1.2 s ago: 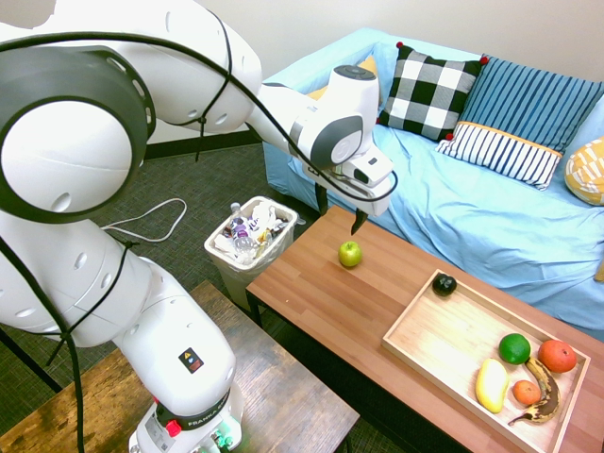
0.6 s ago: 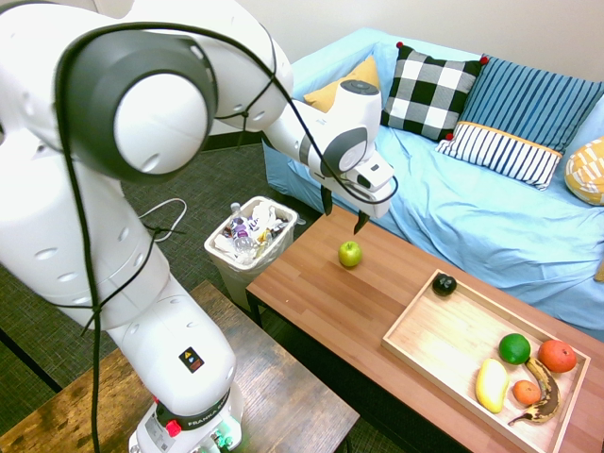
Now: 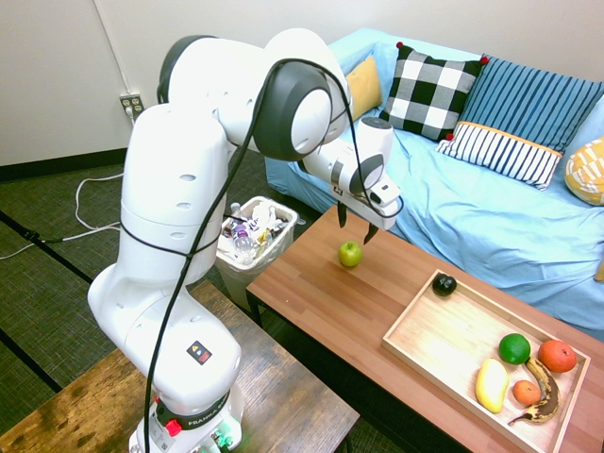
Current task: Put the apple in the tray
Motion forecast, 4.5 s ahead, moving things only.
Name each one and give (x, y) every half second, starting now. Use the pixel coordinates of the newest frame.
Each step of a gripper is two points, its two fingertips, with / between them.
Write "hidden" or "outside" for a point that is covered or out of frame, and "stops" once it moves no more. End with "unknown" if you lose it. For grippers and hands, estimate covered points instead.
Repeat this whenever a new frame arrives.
green apple: (350, 254) (350, 254) (350, 254) (353, 250) (359, 243) (401, 254) (447, 291) (459, 318) stops
gripper: (339, 231)/(319, 217) (341, 239)/(322, 227) (335, 247)/(316, 235) (332, 255)/(314, 242) (334, 249)/(319, 238) (380, 244)/(364, 230) (426, 294)/(412, 274) (431, 318)/(418, 298) stops

